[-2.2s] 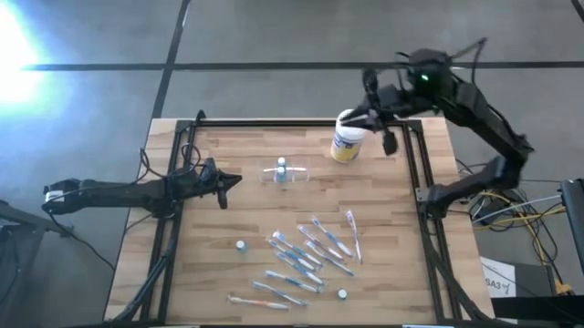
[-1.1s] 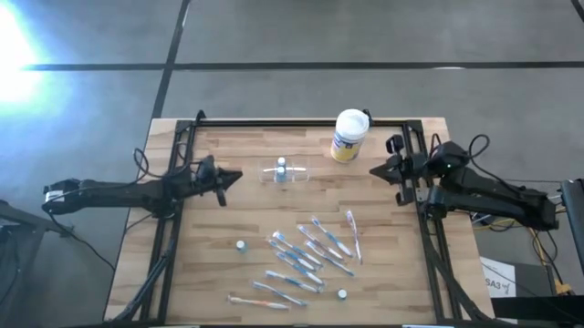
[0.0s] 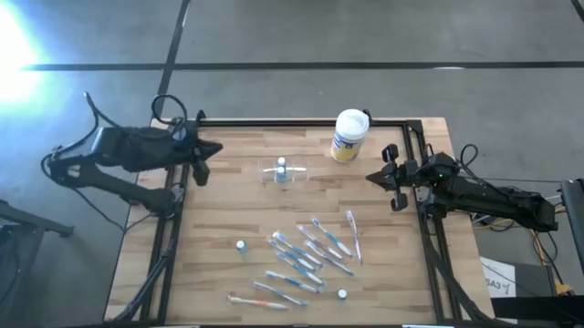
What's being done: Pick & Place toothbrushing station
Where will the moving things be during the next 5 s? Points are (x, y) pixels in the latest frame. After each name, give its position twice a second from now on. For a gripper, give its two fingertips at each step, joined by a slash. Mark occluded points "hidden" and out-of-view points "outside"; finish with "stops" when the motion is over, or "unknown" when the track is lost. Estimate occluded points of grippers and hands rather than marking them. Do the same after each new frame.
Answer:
robot's left gripper: (221, 145)/(221, 145) (228, 172)/(229, 176) (244, 214)/(249, 227) (237, 229)/(245, 241) (237, 239)/(245, 250) (238, 242)/(245, 253) (239, 240)/(246, 252) (238, 240)/(245, 250) (236, 238)/(242, 249) (241, 242)/(244, 247) (239, 233)/(241, 239)

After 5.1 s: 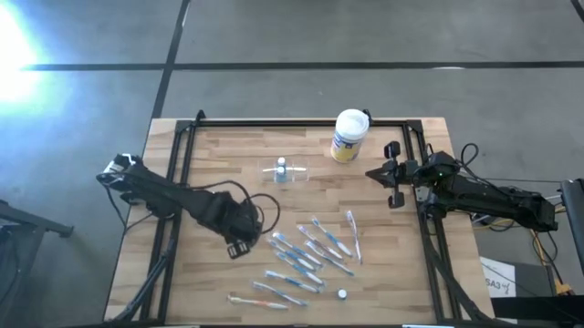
robot's left gripper: (237, 226)/(239, 232) (239, 195)/(240, 202) (240, 165)/(240, 172) (254, 143)/(252, 150) (277, 142)/(275, 147) (289, 140)/(286, 145) (289, 147)/(289, 153) (284, 150)/(286, 155) (288, 152)/(289, 158) (290, 147)/(286, 152) (289, 153)/(284, 156)

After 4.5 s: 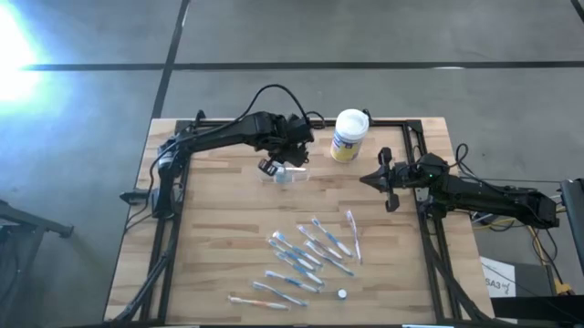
robot's left gripper: (290, 147)/(286, 152) (289, 153)/(284, 156) (289, 154)/(283, 156) (289, 160)/(284, 161) (290, 162)/(284, 163) (290, 162)/(285, 163) (291, 161)/(286, 162) (292, 162)/(286, 163) (293, 161)/(287, 162) (295, 160)/(289, 162) (298, 159)/(292, 161)

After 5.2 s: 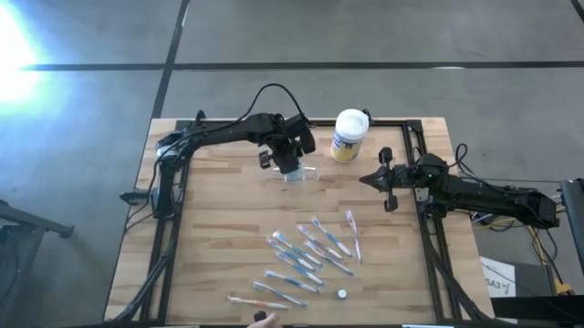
robot's left gripper: (298, 159)/(292, 162) (302, 156)/(293, 160) (289, 148)/(286, 152) (270, 194)/(270, 194) (256, 194)/(256, 194) (246, 187)/(246, 187) (242, 190)/(242, 190) stops
robot's right gripper: (359, 180)/(359, 179) (359, 180)/(359, 179) (359, 180)/(359, 180) (359, 180)/(359, 180) (360, 180)/(360, 179) (360, 180)/(360, 179) (361, 178)/(361, 178) (362, 167)/(362, 167) (373, 165)/(373, 165) (375, 184)/(375, 184) (360, 221)/(360, 221)

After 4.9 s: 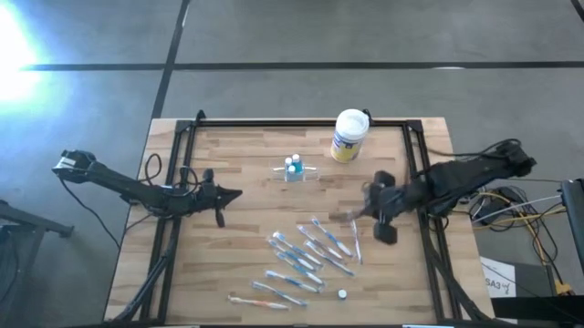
robot's right gripper: (362, 215)/(362, 215) (344, 244)/(343, 237) (342, 276)/(337, 258) (346, 288)/(341, 273) (339, 290)/(337, 284) (337, 292)/(336, 287) (338, 299)/(332, 284) (341, 300)/(334, 283) (337, 300)/(336, 298) (337, 303)/(336, 301) (342, 307)/(336, 293)

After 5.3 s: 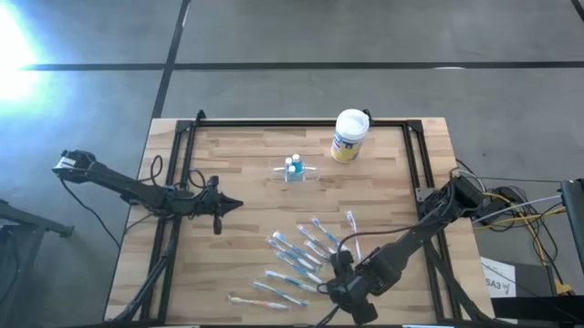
small blue mouthwash bottle: hidden hidden hidden hidden (326, 263) (313, 213) (305, 179) (299, 166) (307, 164) (304, 163) (299, 163)
robot's right gripper: (343, 304)/(337, 287) (344, 302)/(338, 286) (345, 304)/(339, 290) (343, 299)/(340, 293) (330, 272)/(329, 266) (314, 213)/(313, 207) (307, 176)/(306, 171) (302, 164)/(301, 159) (312, 164)/(311, 159) (307, 160)/(307, 155) (300, 161)/(300, 156)

